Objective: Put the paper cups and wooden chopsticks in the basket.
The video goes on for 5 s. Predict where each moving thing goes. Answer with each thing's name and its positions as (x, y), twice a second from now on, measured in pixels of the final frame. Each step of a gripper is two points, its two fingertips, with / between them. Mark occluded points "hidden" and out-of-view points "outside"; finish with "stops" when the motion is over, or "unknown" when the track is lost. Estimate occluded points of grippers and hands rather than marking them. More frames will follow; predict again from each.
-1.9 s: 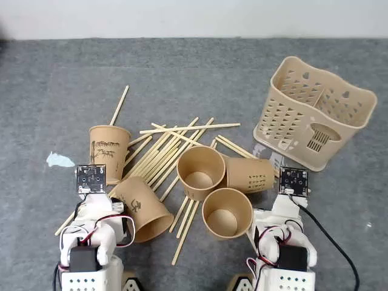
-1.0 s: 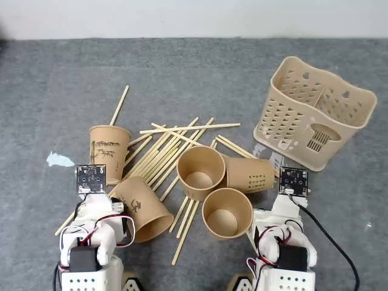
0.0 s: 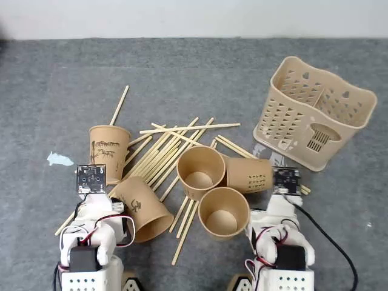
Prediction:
brown paper cup: (224, 214) (226, 215) (227, 216) (227, 216) (227, 216) (226, 216) (227, 193) (272, 153) (318, 124) (347, 103) (355, 99)
brown paper cup: (201, 172) (201, 172) (201, 172) (201, 172) (201, 172) (201, 172) (193, 168) (195, 167) (199, 168) stops
right gripper: (272, 217)/(277, 218) (295, 197)/(300, 198) (299, 188)/(307, 189) (278, 195)/(291, 193) (257, 202)/(274, 197) (240, 209)/(259, 203) (246, 192)/(255, 189) (297, 153)/(302, 154) (341, 128)/(346, 130) (363, 114)/(367, 116) (368, 112)/(372, 115)

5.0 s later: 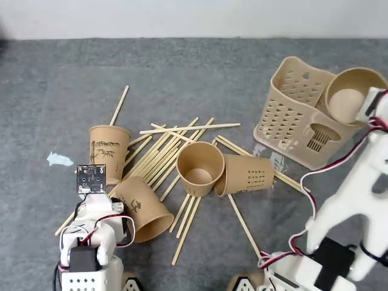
brown paper cup: (355, 99) (337, 113) hidden hidden hidden (338, 113) stops
brown paper cup: (200, 169) (200, 169) (200, 169) (198, 170) (197, 171) (202, 162) (244, 128) (324, 92) (350, 93) (349, 97) (346, 100)
right gripper: (368, 112)/(372, 115) (355, 107)/(371, 113) (317, 102)/(335, 105) (277, 127)/(290, 128) (236, 152)/(246, 151) (220, 159)/(226, 157) (267, 130)/(272, 129) (346, 102)/(351, 104) (367, 105)/(371, 108) (363, 104)/(369, 106) (349, 101)/(359, 104)

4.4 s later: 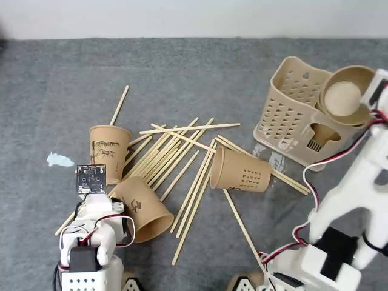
brown paper cup: (349, 96) (347, 99) (344, 102) (342, 105) stops
brown paper cup with printed text: (239, 171) (239, 171) (239, 171) (239, 170) (239, 170) (239, 170) (243, 170) (249, 170) (249, 169) (249, 167) (249, 165)
right gripper: (366, 104)/(371, 107) (352, 102)/(361, 104) (338, 99)/(350, 102) (324, 97)/(340, 100) (246, 130)/(261, 127) (212, 154)/(227, 148) (219, 159)/(233, 153) (231, 157)/(245, 152) (230, 157)/(243, 151) (225, 156)/(239, 150) (218, 156)/(232, 148)

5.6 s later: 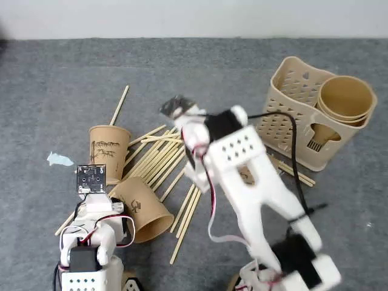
brown paper cup with calligraphy: (143, 210) (143, 210) (143, 210) (151, 206) (177, 180) (235, 142) (294, 109) (323, 93) (338, 94) (347, 96) (345, 100)
right gripper: (201, 170)/(215, 159) (176, 207)/(187, 194) (159, 229)/(166, 216) (167, 219)/(171, 212) (197, 191)/(200, 187) (256, 160)/(260, 158) (310, 132)/(315, 132) (330, 114)/(336, 116) (341, 113)/(348, 115) (334, 110)/(344, 112) (300, 104)/(316, 107)

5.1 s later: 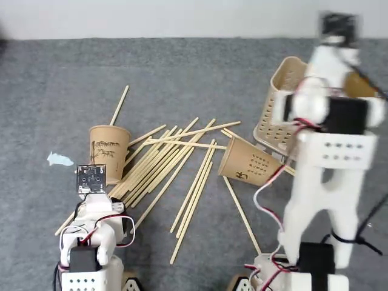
brown paper cup with printed text: (248, 163) (248, 163) (248, 163) (248, 163) (247, 164) (243, 160) (252, 126) (301, 79) (350, 69) (358, 75) (353, 90)
right gripper: (293, 103)/(310, 105) (241, 126)/(259, 118) (240, 159)/(253, 135) (240, 173)/(255, 140) (242, 181)/(256, 148) (240, 177)/(253, 146) (247, 149)/(272, 119) (287, 102)/(331, 86) (326, 82)/(370, 87) (332, 84)/(374, 96) (330, 83)/(383, 106)

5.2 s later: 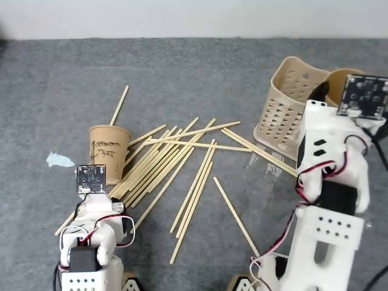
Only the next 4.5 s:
left gripper: (101, 217)/(96, 217) (101, 217)/(96, 217) (101, 217)/(96, 217) (101, 217)/(96, 217) (101, 217)/(96, 217) (101, 217)/(96, 217) (101, 217)/(96, 217) (101, 217)/(96, 217) (107, 214)/(102, 214) (99, 191)/(94, 191)
right gripper: (327, 82)/(387, 111) (328, 81)/(386, 109) (322, 96)/(347, 102) (336, 93)/(345, 95) (339, 95)/(345, 97) (299, 105)/(305, 106) (226, 132)/(231, 130) (186, 122)/(191, 119) (189, 120)/(194, 117) (198, 116)/(203, 114)

